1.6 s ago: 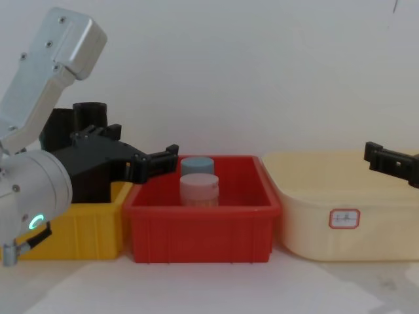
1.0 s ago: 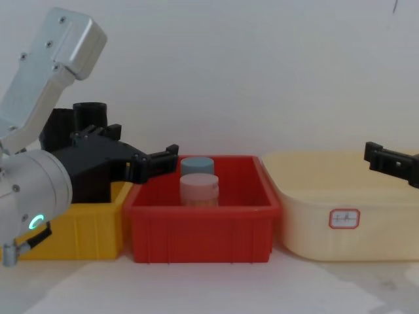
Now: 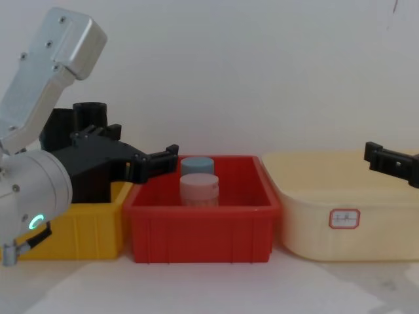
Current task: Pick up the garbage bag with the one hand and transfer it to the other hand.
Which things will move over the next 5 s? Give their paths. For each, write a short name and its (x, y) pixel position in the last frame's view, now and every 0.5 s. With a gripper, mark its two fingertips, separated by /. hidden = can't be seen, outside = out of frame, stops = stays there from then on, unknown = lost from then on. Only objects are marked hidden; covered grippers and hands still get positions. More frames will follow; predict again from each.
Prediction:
left gripper: (116, 133)/(173, 156) (116, 133)/(173, 156) (116, 133)/(173, 156) (117, 129)/(174, 153) (118, 114)/(173, 137) (93, 113)/(142, 130) (54, 122)/(103, 134) (24, 132)/(69, 140) (17, 147)/(54, 154) (31, 161)/(63, 167) (37, 165)/(69, 172)

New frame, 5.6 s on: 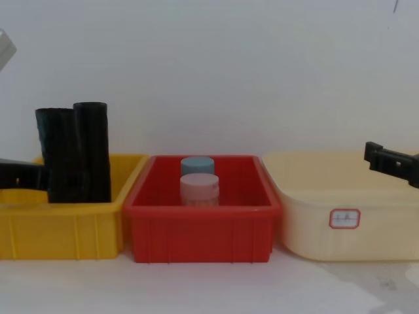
left gripper: (52, 172)/(86, 180) (57, 176)/(92, 186) (60, 178)/(93, 188) (59, 180)/(92, 190) (61, 179)/(94, 189) (64, 177)/(96, 187) (67, 177)/(90, 185) (68, 178)/(86, 185) stops
right gripper: (369, 152)/(418, 144) (369, 152)/(418, 144) (369, 152)/(418, 144) (369, 152)/(418, 144) (369, 152)/(418, 144) (369, 152)/(418, 144) (369, 152)/(418, 144) (369, 152)/(418, 144) (351, 141)/(406, 132) (293, 125)/(348, 116) (222, 117)/(269, 109)

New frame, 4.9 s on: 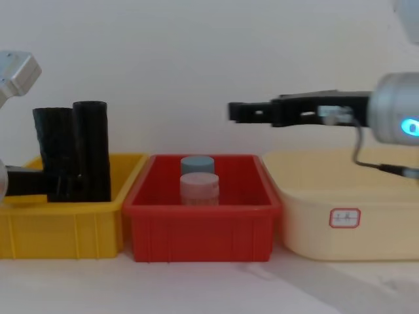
pink-lidded toothpick jar: (200, 207) (200, 207) (200, 207) (200, 207) (204, 206) (207, 205) (211, 187) (225, 150) (273, 96) (339, 73) (405, 81)
right gripper: (232, 112)/(282, 105) (183, 137)/(219, 127) (176, 162)/(209, 149) (178, 180)/(209, 166) (183, 190)/(208, 178) (187, 193)/(204, 184) (192, 173)/(209, 166) (206, 135)/(225, 131) (254, 85)/(276, 82) (319, 64)/(345, 62) (384, 73)/(412, 71)

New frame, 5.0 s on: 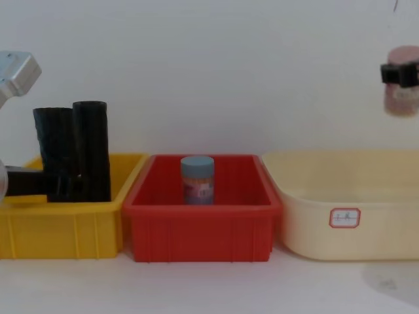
black garbage bag roll: (62, 171) (62, 171) (62, 169) (63, 152) (71, 101) (99, 79) (140, 98) (176, 104) (189, 102) (192, 101) (192, 100)
pink-lidded toothpick jar: (405, 81) (408, 133) (392, 186) (374, 184) stops
blue-lidded toothpick jar: (198, 186) (198, 186) (198, 186) (198, 186) (198, 186) (198, 186) (198, 186) (201, 185) (209, 183) stops
left gripper: (68, 178)/(86, 185) (68, 178)/(86, 185) (68, 176)/(86, 184) (69, 160)/(87, 167) (78, 112)/(97, 118) (106, 92)/(125, 96) (148, 109)/(164, 113) (183, 113)/(197, 119) (196, 111)/(209, 117) (199, 110)/(212, 115) (199, 108)/(212, 114)
right gripper: (384, 73)/(412, 71) (390, 109)/(418, 104) (384, 130)/(418, 123) (380, 136)/(418, 127) (379, 136)/(418, 127) (371, 127)/(416, 116) (345, 110)/(394, 94) (314, 95)/(360, 78) (309, 88)/(355, 75) (298, 79)/(344, 69) (274, 67)/(318, 60)

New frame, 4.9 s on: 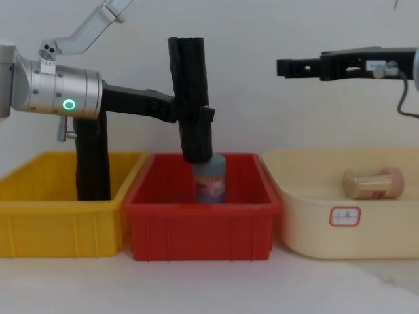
right gripper: (280, 67)/(323, 60) (254, 66)/(296, 58) (228, 69)/(268, 59) (207, 63)/(244, 52) (192, 61)/(229, 51) (181, 62)/(218, 52) (169, 66)/(206, 56) (162, 68)/(198, 58) (158, 73)/(193, 63) (156, 77)/(188, 67) (157, 77)/(186, 68)

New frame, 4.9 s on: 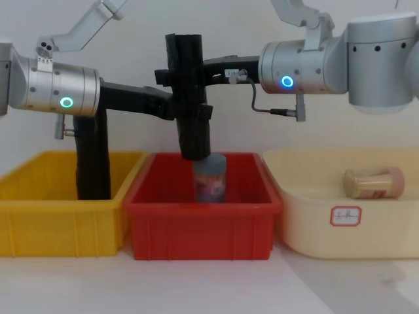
black garbage bag roll: (189, 97) (189, 97) (190, 97) (190, 97) (190, 97) (190, 97) (208, 83) (230, 64) (253, 46) (318, 41) (357, 39)
right gripper: (157, 77)/(187, 67) (159, 77)/(184, 68) (161, 76)/(181, 69) (162, 75)/(179, 70) (162, 75)/(179, 70) (162, 76)/(179, 71) (181, 65)/(197, 60) (203, 52)/(221, 47) (226, 39)/(244, 34) (289, 36)/(310, 31) (327, 34)/(350, 29)

